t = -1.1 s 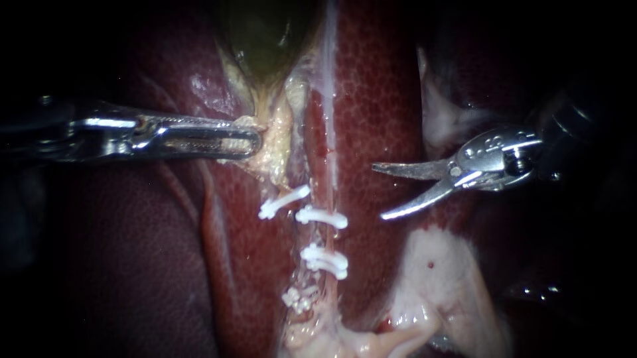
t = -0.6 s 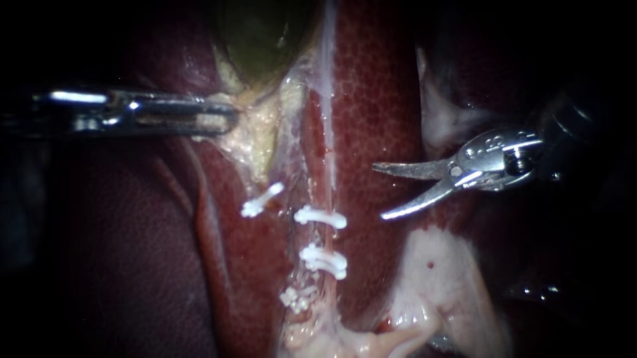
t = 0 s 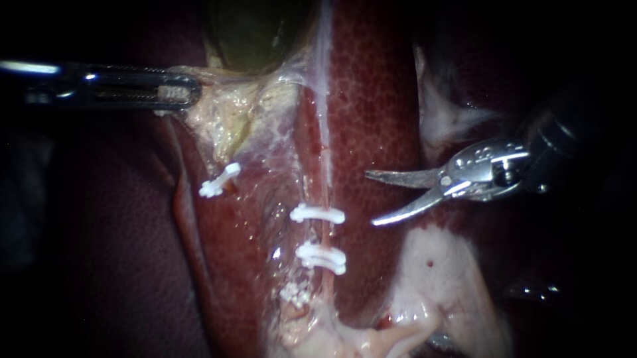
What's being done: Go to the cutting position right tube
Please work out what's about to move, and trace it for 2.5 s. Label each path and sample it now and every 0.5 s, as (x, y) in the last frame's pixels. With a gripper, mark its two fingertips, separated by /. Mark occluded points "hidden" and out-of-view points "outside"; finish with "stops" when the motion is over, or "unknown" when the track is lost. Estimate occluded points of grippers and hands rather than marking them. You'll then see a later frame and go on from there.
thin tube with white clips: (323, 234) (323, 234) (322, 234) (317, 234) (312, 235) (310, 236)
right gripper (scissors): (364, 173)/(372, 223) (345, 203)/(342, 247) (325, 228)/(314, 266) (300, 227)/(298, 266) (283, 224)/(280, 265) (274, 223)/(270, 264)

